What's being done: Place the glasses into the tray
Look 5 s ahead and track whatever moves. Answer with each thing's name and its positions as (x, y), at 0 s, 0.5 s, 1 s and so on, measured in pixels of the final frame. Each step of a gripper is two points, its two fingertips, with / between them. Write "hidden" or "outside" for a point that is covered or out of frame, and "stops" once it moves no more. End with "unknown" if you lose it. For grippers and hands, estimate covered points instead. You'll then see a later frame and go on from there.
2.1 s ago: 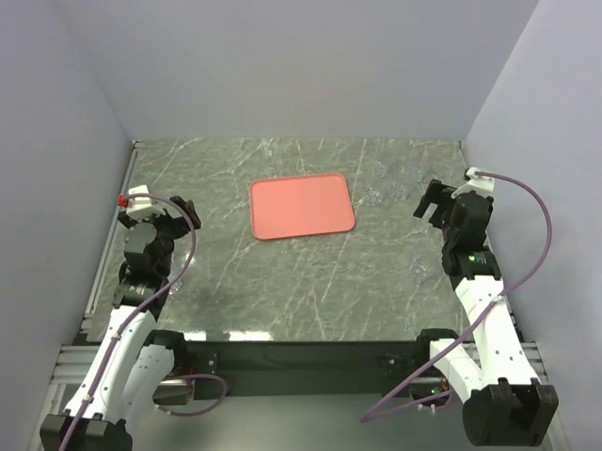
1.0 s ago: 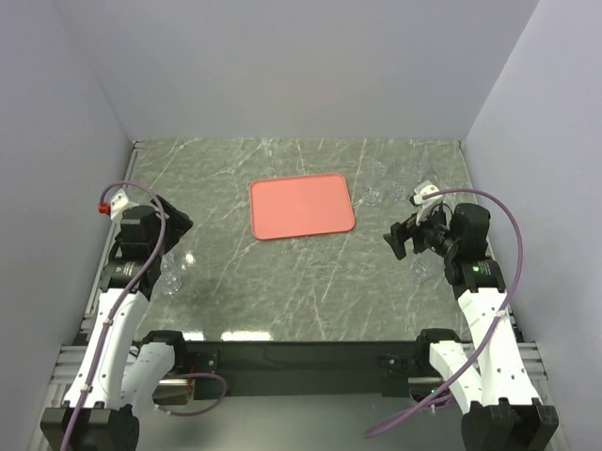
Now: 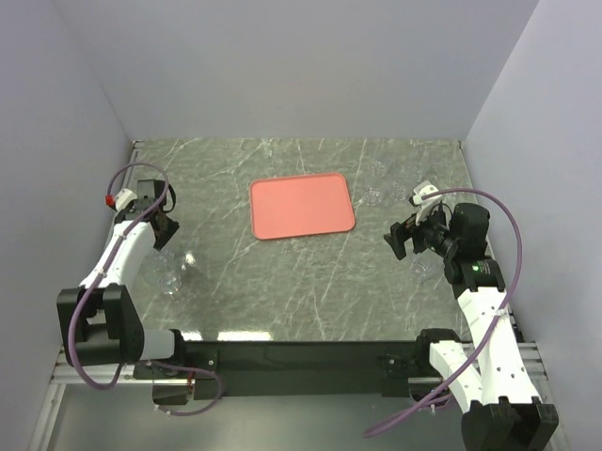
clear glass: (162, 247) (162, 247) (183, 230) (223, 202) (252, 187) (261, 185) stops
robot's left gripper: (161, 243)/(168, 234) (165, 238)/(166, 237) (185, 214)/(186, 213) (230, 191)/(231, 191) (259, 178)/(260, 178) (270, 180)/(271, 180) (264, 177)/(279, 178) (241, 174)/(269, 172) (192, 216)/(221, 201) (168, 265)/(190, 236) (165, 275)/(179, 248)

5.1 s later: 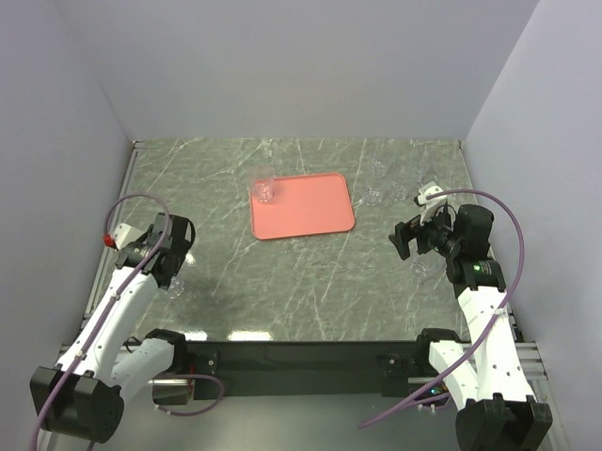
clear glass: (167, 280) (167, 280) (177, 273) (192, 262) (213, 245) (240, 223) (258, 209) (263, 208) stops
robot's left gripper: (165, 276)/(178, 250) (171, 273)/(180, 258) (176, 270)/(178, 267) (186, 256)/(187, 255) (214, 232)/(215, 232) (249, 205)/(250, 205) (264, 202)/(265, 202) (269, 203)/(271, 203) (267, 199)/(280, 201) (233, 193)/(259, 196) (187, 211)/(223, 211)
robot's right gripper: (390, 235)/(417, 217) (391, 235)/(418, 217) (392, 235)/(419, 217) (392, 234)/(420, 217) (393, 234)/(420, 217) (392, 234)/(420, 217) (392, 234)/(420, 217) (392, 235)/(420, 217) (393, 234)/(421, 217) (391, 238)/(416, 221) (411, 242)/(439, 230)

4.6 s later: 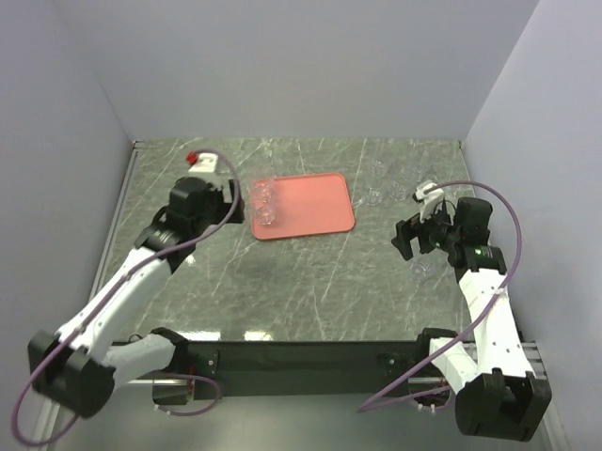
clear glass: (424, 263) (424, 263) (424, 263) (424, 263) (415, 259) (376, 247) (320, 208) (296, 188) (291, 183) stops
robot's left gripper: (212, 201)/(244, 203) (184, 211)/(220, 210) stops
robot's right gripper: (393, 240)/(419, 223) (413, 246)/(441, 235) (424, 253)/(447, 246) (430, 254)/(437, 253) (427, 252)/(428, 252) (381, 235)/(381, 235) (319, 198)/(320, 198) (307, 180)/(308, 180) (301, 176)/(301, 176) (296, 175)/(299, 174) (293, 172)/(304, 168)

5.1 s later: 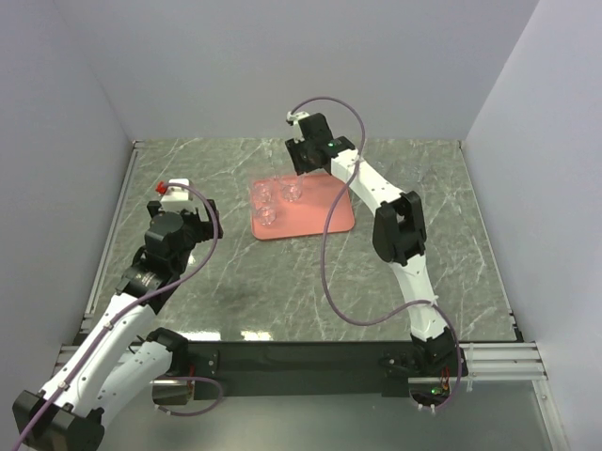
clear glass: (375, 190) (375, 190) (375, 190) (375, 190) (375, 190) (373, 191) (350, 181) (330, 185) (318, 182) stops
robot's right gripper: (295, 169)/(306, 164) (311, 166)/(321, 159) (348, 177)/(358, 172) (362, 183)/(370, 179) (363, 189)/(367, 188) (363, 189)/(363, 189) (340, 182)/(340, 182) (320, 183)/(320, 183) (308, 180)/(308, 180) (305, 185)/(306, 184) (304, 186)/(309, 182)

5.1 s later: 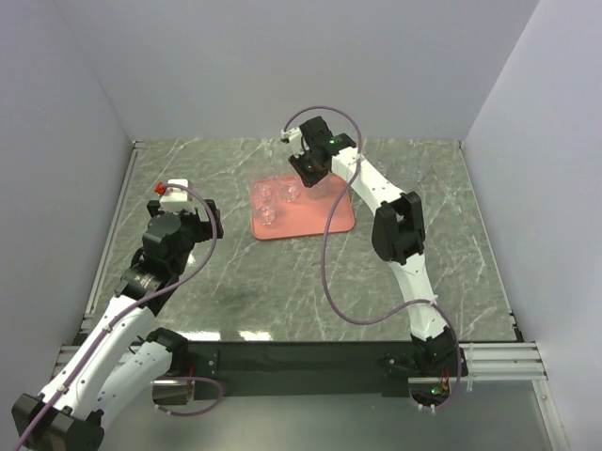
clear glass: (401, 186) (401, 186) (401, 186) (401, 186) (401, 186) (401, 186) (401, 186) (399, 188) (367, 188) (347, 194) (315, 213)
robot's right gripper: (304, 186)/(309, 182) (315, 177)/(320, 172) (349, 176)/(354, 173) (387, 166)/(393, 164) (386, 173)/(393, 171) (387, 177)/(394, 176) (390, 183)/(394, 182) (391, 186)/(391, 186) (360, 184)/(361, 184) (341, 189)/(342, 189) (307, 215)/(307, 215)

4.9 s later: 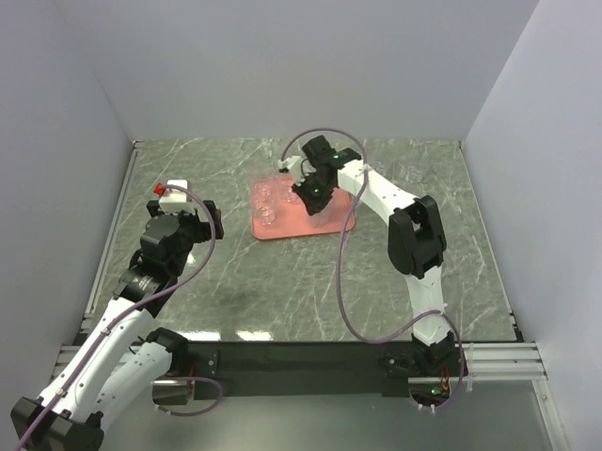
clear glass: (319, 214) (293, 209) stops
robot's right gripper: (311, 213)/(311, 213) (284, 211)/(284, 211) (284, 217)/(285, 214) (283, 215)/(286, 209) (299, 207)/(302, 201) (365, 180)/(370, 176) (436, 165)/(444, 165) (436, 152)/(443, 154) (434, 164)/(442, 168) (427, 155)/(438, 161) (429, 164)/(433, 165)

